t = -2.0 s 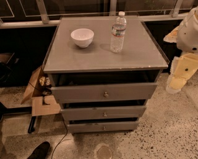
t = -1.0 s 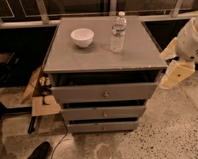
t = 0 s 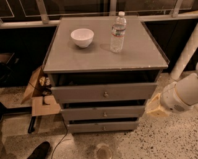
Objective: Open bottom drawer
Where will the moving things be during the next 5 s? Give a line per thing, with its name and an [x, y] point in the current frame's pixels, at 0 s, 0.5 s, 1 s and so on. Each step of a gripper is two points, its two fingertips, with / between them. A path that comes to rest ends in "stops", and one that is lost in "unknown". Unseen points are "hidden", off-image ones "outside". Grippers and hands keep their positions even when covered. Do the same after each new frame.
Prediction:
robot gripper with yellow fingers: [145, 109]/[147, 113] [143, 117]/[144, 120] [141, 124]/[142, 128] [138, 131]/[139, 135] [134, 136]/[134, 139] [131, 139]/[131, 143] [130, 139]/[130, 144] [125, 139]/[125, 143] [121, 138]/[122, 142] [122, 137]/[122, 141] [122, 135]/[122, 143]

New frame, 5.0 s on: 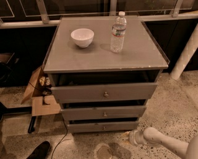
robot gripper with yellow fingers: [122, 135]/[122, 143] [120, 125]/[121, 147] [120, 121]/[121, 147] [119, 119]/[119, 145] [118, 119]/[118, 142] [119, 119]/[118, 140] [119, 120]/[118, 139] [119, 120]/[118, 140] [119, 120]/[119, 141] [120, 120]/[119, 141] [120, 120]/[120, 142]

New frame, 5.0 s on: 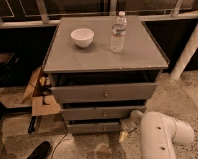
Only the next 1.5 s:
gray drawer with metal knob: [103, 126] [103, 128] [103, 129] [103, 130]
robot gripper with yellow fingers: [120, 120]/[120, 142] [121, 121]/[122, 144] [123, 123]/[125, 147] [124, 125]/[127, 149]

